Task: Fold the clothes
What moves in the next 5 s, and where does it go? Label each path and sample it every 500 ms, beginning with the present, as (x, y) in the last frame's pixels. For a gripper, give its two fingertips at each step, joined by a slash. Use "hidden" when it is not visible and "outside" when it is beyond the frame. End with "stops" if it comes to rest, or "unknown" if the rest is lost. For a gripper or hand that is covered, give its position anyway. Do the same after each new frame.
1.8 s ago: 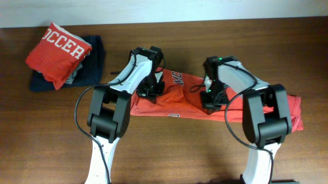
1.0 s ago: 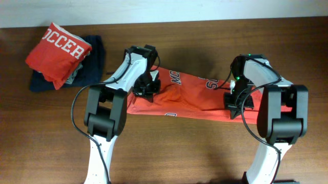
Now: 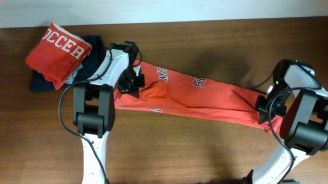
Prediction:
red t-shirt with lettering: (191, 97) (189, 97) (188, 97) (187, 96) (185, 96) (184, 96) (185, 96) (199, 96) (220, 95) (209, 93) (194, 92)
robot's left gripper: (138, 97)/(138, 97) (135, 96)/(135, 96) (135, 96)/(135, 96) (133, 94)/(137, 93) (133, 63)/(148, 61) (111, 62)/(126, 59) (108, 62)/(122, 59) (106, 63)/(121, 60) (103, 63)/(118, 60) (103, 61)/(118, 58) (103, 59)/(118, 57)
robot's right gripper: (259, 124)/(259, 124) (274, 135)/(275, 136) (290, 114)/(296, 119) (273, 105)/(286, 116) (267, 111)/(276, 119) (265, 103)/(273, 109) (270, 110)/(270, 111) (303, 107)/(303, 107) (310, 92)/(310, 92) (269, 75)/(269, 75) (226, 67)/(226, 67)

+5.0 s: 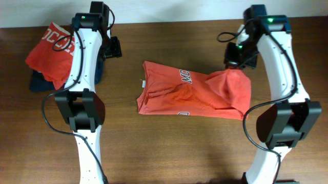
robot's left gripper: (103, 59)/(118, 57) (103, 59)/(118, 57) (103, 59)/(118, 57) (105, 59)/(117, 57) (154, 61)/(154, 61) (193, 80)/(193, 80) (201, 84)/(201, 84) (214, 91)/(214, 91) (198, 100)/(198, 100) (184, 106)/(184, 106) (187, 94)/(187, 94)
robot's right gripper: (226, 67)/(226, 67) (206, 71)/(207, 71) (203, 77)/(204, 77) (184, 70)/(197, 70) (226, 64)/(245, 70) (240, 82)/(240, 82) (231, 88)/(231, 88) stops

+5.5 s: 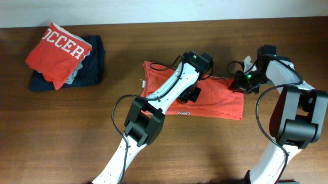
red t-shirt with lettering: (190, 92) (190, 92) (190, 92) (190, 92) (190, 92) (205, 91) (220, 91) stops
robot's left gripper: (182, 102)/(182, 102) (183, 83)/(188, 85) (184, 76)/(188, 78) (183, 82)/(187, 83) (185, 84)/(185, 84) (175, 57)/(179, 57) (197, 67)/(197, 67) (217, 87)/(217, 87) (220, 88)/(220, 88) (226, 96)/(226, 96) (225, 102)/(225, 102)
robot's right gripper: (229, 87)/(233, 89) (241, 81)/(251, 84) (240, 98)/(250, 101) (234, 96)/(239, 97) (236, 96)/(237, 96) (253, 92)/(253, 92) (268, 85)/(268, 85) (269, 84)/(269, 84) (260, 81)/(260, 81) stops

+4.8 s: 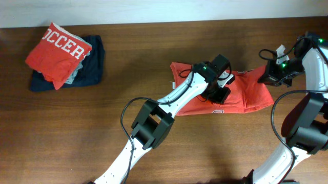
red t-shirt with lettering: (221, 90) (221, 90) (221, 90) (221, 90) (221, 90) (220, 89) (220, 89) (222, 84) (229, 81) (214, 85) (204, 87)
robot's left gripper: (224, 102)/(224, 102) (230, 92)/(230, 92) (227, 95)/(227, 95) (229, 83)/(229, 83) (228, 85)/(228, 85) (223, 68)/(223, 68) (225, 77)/(225, 77) (208, 55)/(208, 55) (179, 34)/(179, 34) (151, 43)/(151, 43) (140, 42)/(140, 42)
robot's right gripper: (259, 81)/(259, 81) (258, 81)/(259, 82) (259, 81)/(259, 82) (259, 82)/(259, 82) (258, 82)/(259, 82) (258, 82)/(259, 82) (258, 82)/(259, 82) (266, 68)/(266, 68) (259, 61)/(259, 61) (219, 63)/(219, 63) (193, 75)/(193, 75)

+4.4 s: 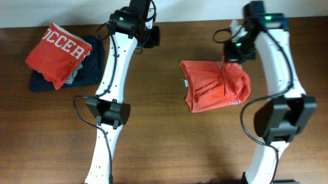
red t-shirt with lettering: (215, 84) (205, 87) (196, 89) (193, 90) (190, 90) (188, 91) stops
robot's left gripper: (154, 43)/(154, 43) (141, 42)/(141, 42) (140, 42)/(140, 42) (139, 42)/(139, 42) (137, 42)/(138, 42) (150, 57)/(153, 57) (181, 68)/(181, 68) (180, 78)/(180, 78) (177, 84)/(177, 84) (177, 71)/(177, 71) (172, 70)/(172, 70)
robot's right gripper: (224, 61)/(224, 61) (195, 75)/(195, 75) (186, 79)/(186, 78) (177, 85)/(178, 85) (162, 91)/(171, 89) (210, 67)/(225, 70) (216, 81)/(216, 81) (194, 96)/(194, 96) (182, 106)/(182, 106) (182, 104)/(182, 104) (202, 88)/(203, 88)

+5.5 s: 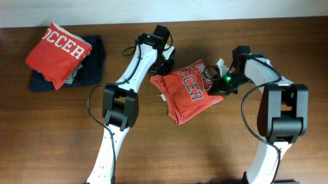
robot's left gripper: (166, 74)/(166, 74) (168, 60)/(168, 60) (165, 63)/(165, 63) (164, 78)/(164, 78) (154, 57)/(161, 56) (164, 56)/(176, 56) (149, 80)/(166, 82) (156, 95)/(180, 92) (160, 93)/(182, 88) (158, 102)/(180, 96) (165, 102)/(179, 97)
robot's right gripper: (209, 94)/(210, 94) (212, 88)/(212, 88) (210, 65)/(210, 65) (202, 72)/(202, 72) (211, 59)/(221, 61) (245, 63)/(263, 73) stops

